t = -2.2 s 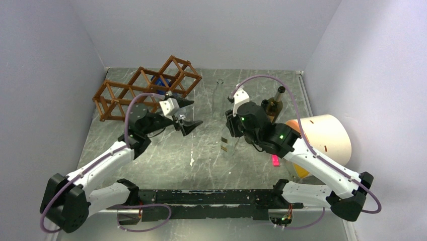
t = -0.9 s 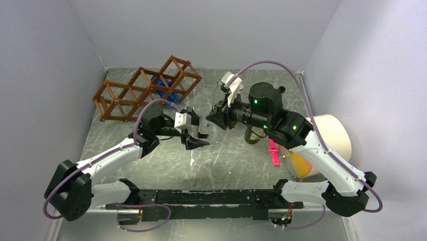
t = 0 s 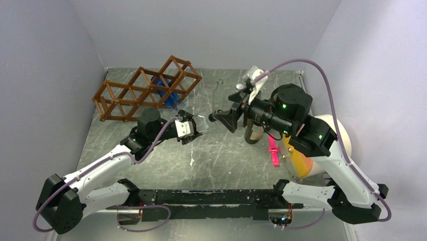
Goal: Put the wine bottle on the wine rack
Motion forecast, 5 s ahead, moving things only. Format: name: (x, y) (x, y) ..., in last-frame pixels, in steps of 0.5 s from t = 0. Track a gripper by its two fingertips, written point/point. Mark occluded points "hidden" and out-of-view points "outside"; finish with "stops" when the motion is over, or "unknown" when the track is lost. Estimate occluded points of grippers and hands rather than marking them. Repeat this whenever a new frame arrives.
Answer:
clear square bottle with black cap: (195, 125) (192, 125) (190, 127) (188, 126) (187, 125) (188, 121) (196, 115) (206, 115) (199, 120) (181, 120) (169, 116)
robot's left gripper: (199, 118)/(203, 134) (190, 119)/(193, 133) (185, 117)/(189, 130) (184, 116)/(187, 129) (181, 114)/(185, 126) (181, 114)/(185, 126) (179, 106)/(188, 122) (156, 71)/(178, 85) (147, 74)/(170, 79) (124, 78)/(149, 74) (121, 79)/(146, 75)
robot's right gripper: (214, 113)/(227, 97) (202, 119)/(217, 107) (192, 126)/(205, 115) (187, 132)/(199, 123) (185, 135)/(198, 126) (187, 135)/(198, 126) (200, 124)/(214, 116) (211, 127)/(225, 120) (200, 127)/(212, 119) (181, 133)/(192, 125) (169, 123)/(181, 116)

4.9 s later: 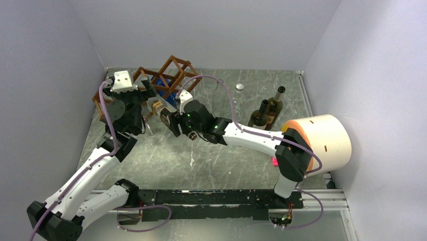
clear square bottle with black cap: (170, 117) (165, 113) (159, 107) (154, 103) (152, 100) stops
robot's left gripper: (121, 79)/(146, 75) (121, 79)/(146, 75) (121, 79)/(146, 75) (121, 79)/(146, 75) (122, 79)/(147, 75) (122, 79)/(147, 75) (122, 79)/(147, 75) (121, 77)/(146, 75) (160, 77)/(180, 89) (177, 86)/(192, 102) (178, 86)/(192, 102)
robot's right gripper: (170, 126)/(182, 119) (166, 121)/(178, 115) (157, 114)/(170, 110) (152, 109)/(166, 105) (149, 102)/(162, 100) (147, 100)/(163, 98) (148, 95)/(165, 92) (176, 85)/(193, 82) (213, 84)/(232, 83) (214, 92)/(229, 92) (213, 87)/(225, 86)

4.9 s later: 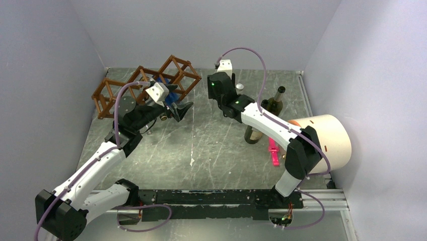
clear uncapped wine bottle: (218, 101) (218, 101) (218, 104) (218, 109) (216, 112) (212, 113) (201, 114) (195, 105) (198, 101) (202, 103) (210, 101)
robot's left gripper: (178, 86)/(192, 102) (178, 86)/(192, 102) (181, 87)/(195, 104) (205, 105)/(212, 124) (210, 111)/(216, 130) (214, 120)/(217, 132) (206, 109)/(209, 123) (201, 94)/(201, 105) (203, 92)/(200, 101) (205, 94)/(201, 103) (202, 88)/(200, 105)
robot's right gripper: (213, 88)/(226, 87) (215, 84)/(221, 83) (217, 89)/(223, 87) (223, 92)/(229, 90) (221, 97)/(226, 95) (219, 98)/(224, 95) (222, 106)/(234, 98) (220, 110)/(232, 101) (211, 120)/(222, 111) (207, 121)/(216, 115) (214, 118)/(225, 112)

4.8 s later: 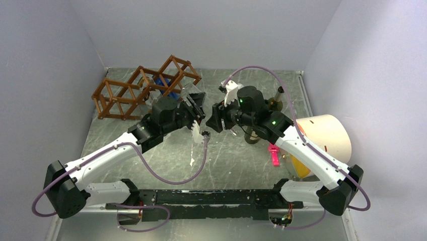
clear uncapped wine bottle: (204, 105) (217, 97) (209, 100) (199, 106) (193, 101) (187, 93) (182, 85) (179, 80) stops
robot's left gripper: (205, 95)/(201, 104) (199, 89)/(199, 107) (172, 79)/(191, 96) (151, 71)/(175, 77) (141, 80)/(162, 78) (136, 87)/(158, 85) (138, 85)/(160, 85) stops
robot's right gripper: (208, 122)/(217, 116) (218, 114)/(229, 109) (212, 116)/(224, 111) (203, 120)/(213, 116) (196, 118)/(207, 115) (190, 110)/(201, 107) (185, 103)/(195, 98) (182, 95)/(191, 91) (182, 94)/(192, 89) (181, 93)/(191, 87) (179, 93)/(194, 85)

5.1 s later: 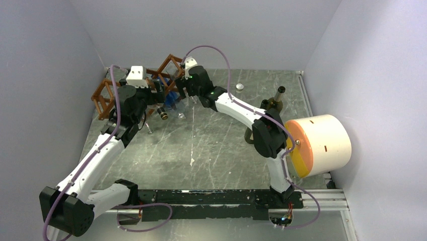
dark green wine bottle: (256, 125) (256, 125) (256, 125) (256, 125) (256, 125) (255, 126) (238, 128) (217, 127) (207, 129) (201, 130) (198, 128)
robot's left gripper: (142, 86)/(163, 86) (145, 85)/(166, 88) (154, 85)/(173, 93) (158, 86)/(176, 95) (159, 86)/(177, 96) (161, 87)/(179, 97) (184, 105)/(194, 121) (199, 117)/(205, 136) (203, 120)/(207, 139) (205, 127)/(206, 142) (198, 123)/(202, 140)
robot's right gripper: (180, 89)/(195, 82) (195, 102)/(210, 95) (232, 89)/(251, 87) (254, 96)/(273, 99) (261, 106)/(269, 108) (257, 107)/(263, 107) (235, 108)/(241, 107) (220, 104)/(225, 102) (211, 105)/(215, 102) (206, 107)/(209, 103) (211, 101)/(222, 91)

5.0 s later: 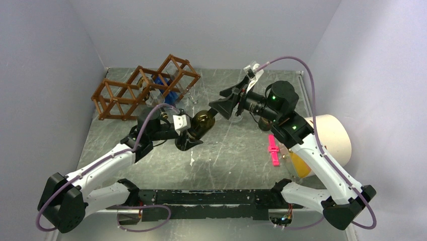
dark green wine bottle: (197, 128) (190, 118) (186, 104) (188, 101) (188, 101) (191, 100) (198, 95) (198, 94) (161, 116) (143, 133) (134, 132)
robot's left gripper: (200, 124)/(203, 141) (185, 115)/(189, 132) (185, 91)/(184, 107) (194, 87)/(187, 99) (194, 87)/(187, 100) (191, 87)/(186, 102) (187, 85)/(187, 104) (163, 70)/(185, 84) (134, 31)/(164, 39) (117, 53)/(145, 53) (101, 70)/(126, 65)
robot's right gripper: (210, 103)/(219, 92) (221, 106)/(233, 95) (215, 117)/(226, 103) (204, 123)/(214, 110) (204, 126)/(213, 114) (208, 124)/(212, 119) (218, 114)/(223, 111) (214, 116)/(219, 113) (180, 139)/(185, 135) (157, 158)/(162, 155) (145, 154)/(150, 152)

